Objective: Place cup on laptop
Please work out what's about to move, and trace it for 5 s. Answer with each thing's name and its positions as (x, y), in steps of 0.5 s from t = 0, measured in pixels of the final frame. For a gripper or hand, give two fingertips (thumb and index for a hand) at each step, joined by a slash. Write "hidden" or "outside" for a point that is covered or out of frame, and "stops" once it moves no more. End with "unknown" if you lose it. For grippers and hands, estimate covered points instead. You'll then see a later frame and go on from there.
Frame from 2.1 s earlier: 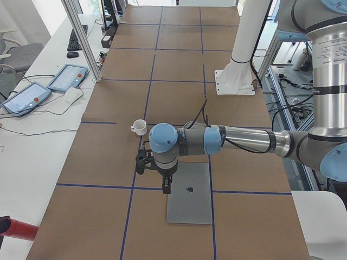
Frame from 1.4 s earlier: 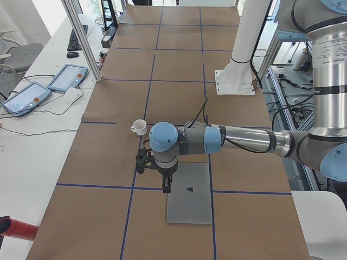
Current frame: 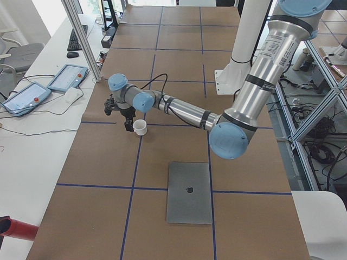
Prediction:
small white cup: (139, 127) (140, 127) (140, 127) (141, 128) (143, 128) (145, 129) (165, 151) (186, 175) (193, 185) (190, 185) (188, 185)
human hand on the left: outside outside outside outside outside (281, 89)/(279, 93) (289, 102)/(286, 106) (297, 117)/(294, 120) outside outside (310, 173)/(304, 171)
human hand on the right: outside outside outside outside outside (307, 80)/(306, 84) outside outside outside outside (317, 179)/(318, 176)
robot's left gripper: (132, 131)/(134, 118) (127, 133)/(126, 121) (133, 133)/(132, 122) (134, 134)/(133, 124) (132, 130)/(132, 127) (135, 131)/(135, 129) (166, 156)/(166, 153) (181, 181)/(182, 178) (182, 187)/(182, 184) (179, 186)/(179, 183) (177, 188)/(178, 181)

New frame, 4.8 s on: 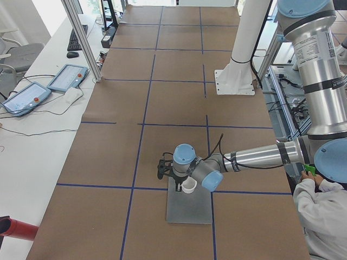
human hand on the left: (310, 173)/(304, 171) outside outside outside outside (318, 183)/(313, 181) (317, 182)/(312, 180) (315, 181)/(310, 179) stops
human hand on the right: (314, 178)/(316, 174) (320, 181)/(321, 177) (326, 184)/(326, 180) (329, 186)/(328, 182) (327, 186)/(326, 182) (325, 187)/(324, 182) (322, 187)/(322, 182) (320, 186)/(319, 182) stops
robot's left gripper: (178, 186)/(178, 183) (175, 193)/(177, 178) (162, 202)/(166, 184) (144, 215)/(149, 193) (143, 193)/(147, 171) (146, 183)/(149, 163) (152, 180)/(156, 160) (163, 185)/(166, 165) (163, 184)/(166, 164) (164, 188)/(166, 168) (164, 189)/(167, 168)

